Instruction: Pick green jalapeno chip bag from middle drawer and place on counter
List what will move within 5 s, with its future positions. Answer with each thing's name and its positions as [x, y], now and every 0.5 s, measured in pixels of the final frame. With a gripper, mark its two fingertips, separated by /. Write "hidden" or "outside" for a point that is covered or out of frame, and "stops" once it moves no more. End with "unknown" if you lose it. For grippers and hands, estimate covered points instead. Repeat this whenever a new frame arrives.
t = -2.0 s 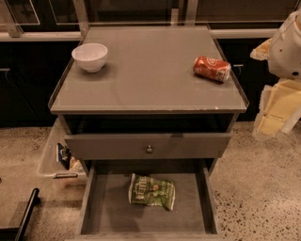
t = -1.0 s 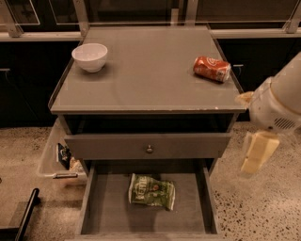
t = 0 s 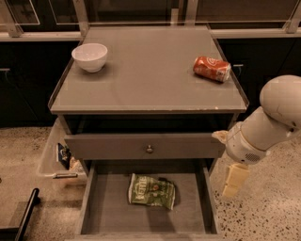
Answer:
robot gripper: [212, 135]/[225, 198] [202, 148]/[210, 208] [191, 160]/[195, 218] [187, 165]/[190, 222] [183, 169]/[185, 226] [176, 173]/[177, 228] [170, 175]/[171, 227] [168, 172]/[167, 222] [166, 169]/[163, 217] [163, 170]/[159, 216] [160, 171]/[156, 216]

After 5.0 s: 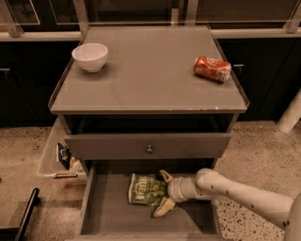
green jalapeno chip bag: [151, 192] [151, 192] [150, 193] [151, 193] [152, 193] [154, 193] [157, 190] [165, 184] [170, 179] [172, 175] [171, 172]
robot gripper: [160, 171]/[156, 216] [158, 174]/[154, 212] [155, 181]/[152, 203] [154, 184]/[152, 200] [154, 185]/[153, 199] [155, 185]/[154, 198] [159, 183]/[158, 197] [167, 176]/[166, 191] [172, 170]/[171, 186] [174, 165]/[174, 182] [172, 162]/[174, 181]

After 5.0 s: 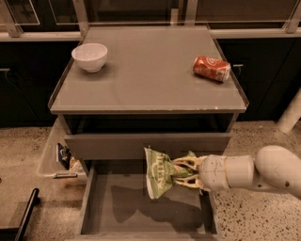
green jalapeno chip bag: [171, 172] [167, 155] [163, 135] [156, 124] [153, 120] [144, 99] [134, 74] [136, 70] [142, 69] [147, 69] [150, 68]
robot gripper: [172, 162]/[174, 181] [167, 143]/[169, 163] [164, 120]/[166, 143] [158, 108]/[162, 132] [156, 104]/[159, 129] [146, 82]/[150, 106] [136, 58]/[140, 80] [138, 57]/[141, 77] [145, 58]/[146, 77] [152, 59]/[150, 76] [156, 59]/[153, 74]

